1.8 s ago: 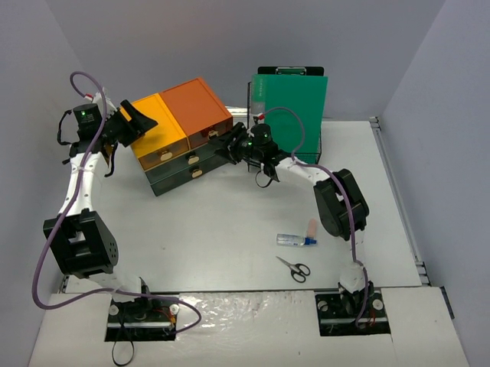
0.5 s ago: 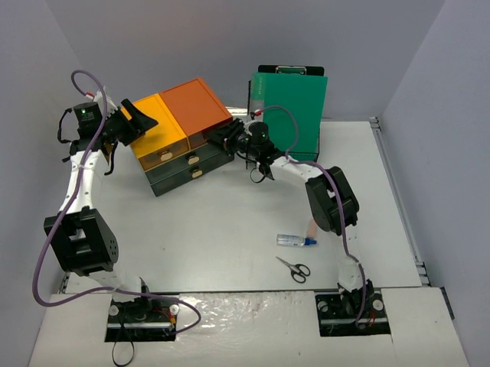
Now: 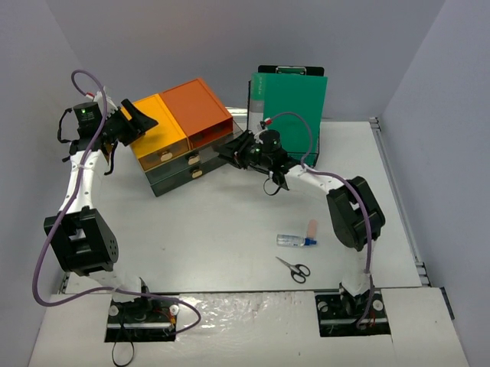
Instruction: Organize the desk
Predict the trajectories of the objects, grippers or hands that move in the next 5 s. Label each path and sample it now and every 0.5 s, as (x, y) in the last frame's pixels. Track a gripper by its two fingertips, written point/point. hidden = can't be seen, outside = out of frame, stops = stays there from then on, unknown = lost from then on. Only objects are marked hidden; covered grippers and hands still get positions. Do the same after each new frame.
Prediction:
small clear drawer: (214, 138) (220, 145) stops
clear bottle with blue cap: (296, 241) (296, 241) (296, 241) (296, 241) (296, 241) (296, 241) (299, 241) (301, 245) (303, 249) (305, 253) (304, 259)
robot's right gripper: (217, 149)/(219, 153) (226, 160)/(228, 163) (226, 160)/(243, 169) (257, 192)/(278, 195) (281, 232)/(302, 228) (275, 244)/(292, 233) (277, 240)/(291, 230) (281, 243)/(295, 235) (281, 247)/(297, 240) (285, 251)/(300, 245) (294, 252)/(301, 250)

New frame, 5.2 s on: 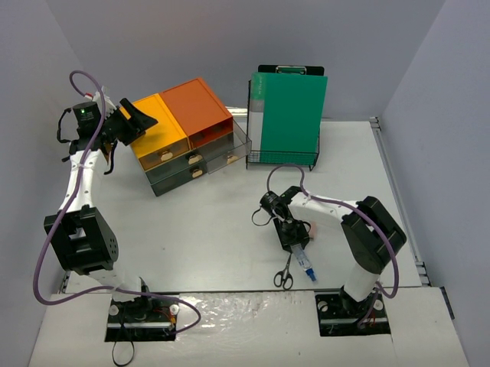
small clear drawer: (221, 147) (221, 147) (221, 147) (221, 147) (221, 147) (221, 147) (221, 147) (221, 147) (219, 143) (214, 137) (204, 124)
clear bottle with blue cap: (303, 261) (272, 223) (247, 180) (234, 160) (228, 152) (221, 144) (219, 147) (224, 152) (222, 150) (217, 144) (207, 132)
robot's right gripper: (293, 251)/(300, 249) (259, 204)/(266, 203) (241, 161)/(248, 161) (226, 102)/(230, 107) (218, 109)/(222, 114) (225, 128)/(229, 132) (218, 127)/(230, 134) (227, 128)/(243, 133) (236, 183)/(251, 181) (224, 155)/(239, 153) (214, 150)/(228, 148)

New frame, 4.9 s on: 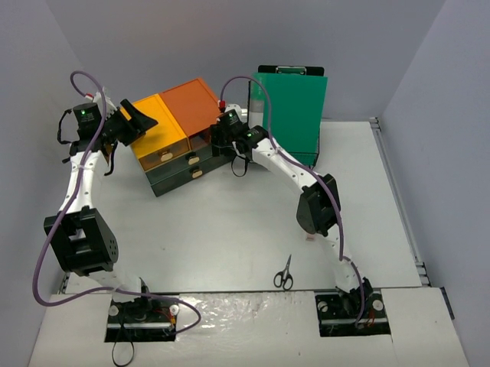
wide clear drawer: (182, 145) (182, 145) (182, 145) (182, 145) (182, 145) (182, 145) (182, 145) (182, 145) (187, 151) (199, 167) (200, 168)
robot's right gripper: (215, 150)/(229, 148) (212, 154)/(228, 154) (201, 163)/(209, 169) (189, 155)/(190, 163) (183, 149)/(184, 155) (187, 167)/(189, 174) (189, 153)/(191, 160) (189, 156)/(190, 159) (195, 164)/(197, 167) (211, 183)/(213, 185) (224, 199)/(227, 200)

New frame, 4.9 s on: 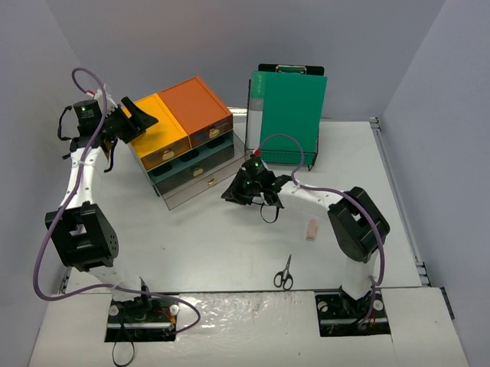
black-handled scissors: (285, 274) (285, 274) (285, 274) (285, 274) (285, 274) (276, 268) (244, 215) (213, 158) (205, 152) (204, 165) (203, 168)
robot's right gripper: (222, 196)/(224, 198) (264, 231)/(267, 233) (285, 267)/(288, 268) (282, 279)/(285, 280) (282, 281)/(286, 282) (280, 280)/(282, 281) (224, 212)/(226, 213) (210, 161)/(212, 162) (191, 154)/(193, 155) (197, 168)/(199, 169) (191, 160)/(204, 165)

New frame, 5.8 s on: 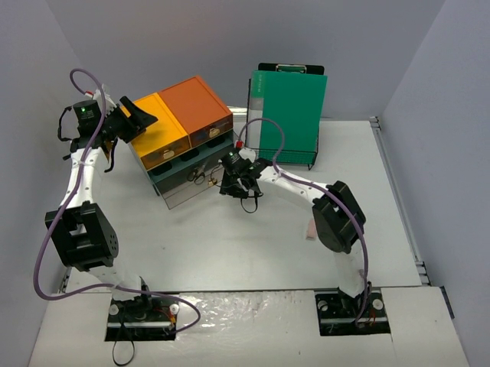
wide clear drawer: (200, 168) (192, 158) (184, 148) stops
wide clear drawer: (185, 159) (185, 159) (185, 159) (185, 159) (185, 159) (185, 159) (185, 159) (186, 160) (190, 165) (193, 170) (199, 177)
robot's right gripper: (224, 193)/(231, 195) (208, 169)/(220, 171) (198, 167)/(210, 171) (193, 166)/(204, 173) (195, 174)/(204, 181) (191, 166)/(197, 173) (192, 170)/(196, 177) (192, 170)/(195, 175) (191, 171)/(193, 174) (197, 182)/(199, 183) (208, 214)/(208, 214)

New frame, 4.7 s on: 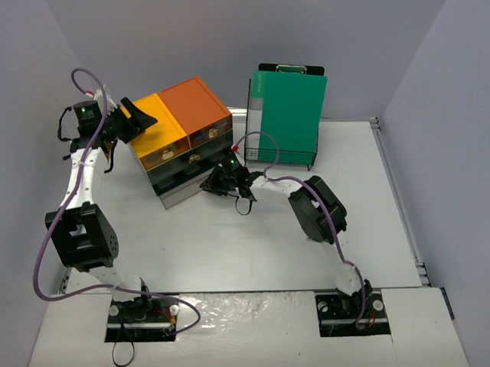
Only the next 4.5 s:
wide clear drawer: (194, 171) (201, 180) stops
pink eraser: (312, 229) (312, 229) (312, 229) (312, 229) (312, 229) (312, 229) (310, 229) (283, 207) (223, 168) (202, 175)
robot's right gripper: (200, 187)/(202, 188) (211, 231)/(211, 231) (241, 213)/(246, 215) (294, 215)/(298, 217) (311, 226)/(318, 229) (310, 227)/(321, 231) (309, 234)/(316, 237) (287, 219)/(292, 221) (212, 173)/(216, 174) (197, 178)/(201, 180)

